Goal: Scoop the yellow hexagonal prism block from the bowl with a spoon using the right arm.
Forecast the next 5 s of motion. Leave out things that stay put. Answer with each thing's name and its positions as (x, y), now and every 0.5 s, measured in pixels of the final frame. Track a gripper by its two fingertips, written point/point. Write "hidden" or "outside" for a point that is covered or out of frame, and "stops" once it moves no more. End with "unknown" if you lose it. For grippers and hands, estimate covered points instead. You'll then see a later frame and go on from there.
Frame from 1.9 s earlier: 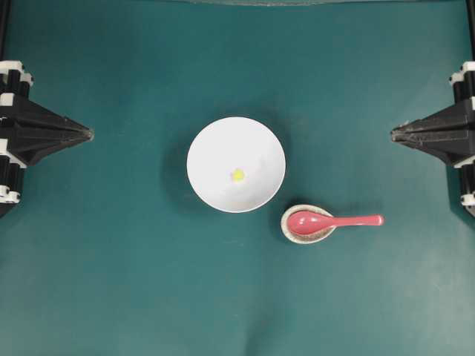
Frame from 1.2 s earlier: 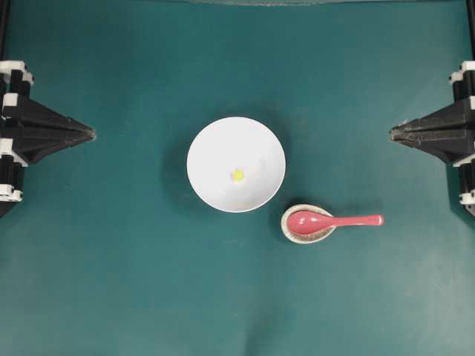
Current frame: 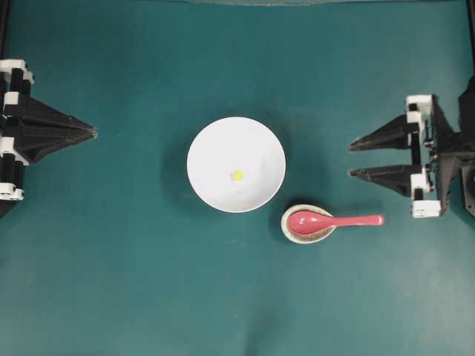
red spoon: (330, 222) (330, 222) (330, 222) (330, 222) (330, 222) (330, 222) (327, 219) (324, 213) (317, 196) (306, 174) (287, 168)
robot's left gripper: (88, 120)/(87, 127) (88, 120)/(88, 127) (88, 120)/(88, 127) (89, 120)/(88, 127) (89, 120)/(89, 127) (89, 120)/(89, 127) (89, 121)/(89, 128) (89, 120)/(88, 127) (88, 121)/(87, 128) (92, 125)/(92, 132) (99, 128)/(98, 134)
robot's right gripper: (356, 183)/(354, 139) (355, 218)/(351, 176) (353, 241)/(349, 200) (349, 243)/(345, 204) (348, 241)/(345, 203) (346, 241)/(343, 204) (345, 238)/(343, 207) (342, 229)/(340, 203) (334, 218)/(332, 189) (324, 180)/(325, 153) (307, 167)/(309, 142)

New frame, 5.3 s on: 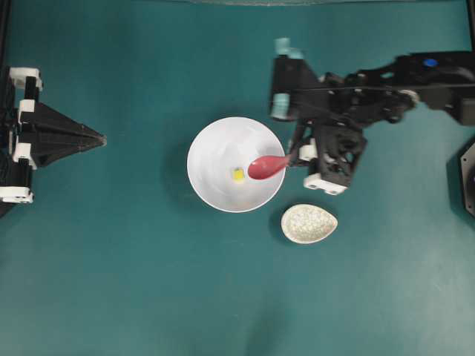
red spoon: (275, 164) (268, 158) (266, 164) (264, 171) (249, 169) (236, 161) (229, 158) (229, 158) (223, 154) (239, 123) (252, 112)
yellow hexagonal block: (237, 175) (237, 175) (237, 175) (236, 175) (220, 169) (207, 162) (201, 160) (201, 161) (192, 156) (211, 124) (226, 112)
robot's right gripper: (292, 174)/(294, 148) (283, 167)/(287, 142) (281, 175)/(284, 150) (275, 181)/(279, 156) (260, 175)/(263, 151) (241, 167)/(244, 142) (235, 165)/(238, 139) (234, 165)/(238, 139) (238, 171)/(240, 144) (252, 136)/(255, 103) (274, 129)/(276, 94)

